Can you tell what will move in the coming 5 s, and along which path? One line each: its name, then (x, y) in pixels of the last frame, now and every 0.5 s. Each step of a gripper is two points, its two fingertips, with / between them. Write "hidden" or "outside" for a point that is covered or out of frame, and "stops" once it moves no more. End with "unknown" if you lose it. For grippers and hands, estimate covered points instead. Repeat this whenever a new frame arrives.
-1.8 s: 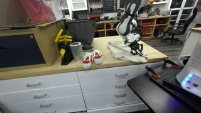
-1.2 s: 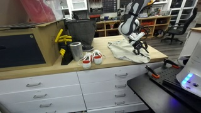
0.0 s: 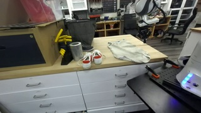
off-white cloth garment: (128, 52) (128, 52) (128, 52) (126, 53) (122, 55) (119, 56) (119, 55) (120, 54) (123, 51) (124, 50) (125, 51)
gripper: (145, 43)/(145, 43) (139, 53)/(139, 53) (137, 55)/(137, 55) (132, 57)/(132, 57) (119, 60)/(119, 60) (114, 59)/(114, 59) (114, 59)/(114, 59) (118, 58)/(117, 58) (131, 52)/(131, 52) (133, 52)/(133, 52) (136, 55)/(136, 55)

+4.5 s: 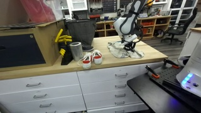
gripper: (133, 52)/(133, 52) (136, 55)/(136, 55) (139, 56)/(137, 57) (133, 51)/(125, 53) (135, 45)/(126, 46) (134, 42)/(126, 42) (129, 44)/(124, 43) (128, 46)/(123, 44) (129, 44)/(125, 43) (128, 44)/(127, 44) (130, 43)/(130, 43)

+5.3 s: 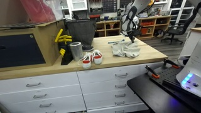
gripper: (133, 43)/(133, 42) (136, 41)/(135, 41) (132, 42)/(130, 40) (126, 38)/(121, 37) (122, 39)/(115, 39) (121, 45)/(114, 46) (120, 52)/(118, 53) (120, 54)/(120, 54) (117, 55)/(117, 55) (113, 57)/(113, 57) (115, 57)/(111, 57)

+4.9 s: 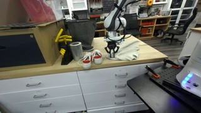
gripper: (114, 57)/(111, 57) (121, 53)/(113, 53) (122, 52)/(113, 52) (117, 53)/(109, 54) (120, 47)/(113, 47) (119, 43)/(113, 43) (113, 53)/(107, 53) (109, 55)/(104, 55) (109, 54)/(103, 54) (107, 53)/(101, 53) (108, 54)/(102, 55)

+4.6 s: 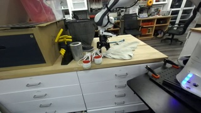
gripper: (107, 53)/(101, 53) (108, 55)/(103, 55) (108, 56)/(106, 56) (107, 56)/(107, 56) (109, 55)/(106, 56) (111, 53)/(105, 56) (111, 53)/(106, 56) (111, 53)/(106, 56) (110, 46)/(105, 49) (111, 45)/(105, 48) (109, 47)/(104, 50)

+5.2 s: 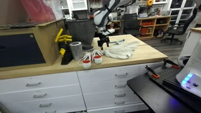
gripper: (108, 47)/(103, 50) (107, 47)/(103, 47) (110, 49)/(107, 49) (108, 47)/(105, 47) (109, 49)/(106, 48) (108, 50)/(106, 49) (107, 50)/(104, 49) (106, 48)/(104, 47) (107, 50)/(104, 49) (107, 51)/(104, 50) (108, 51)/(106, 50)

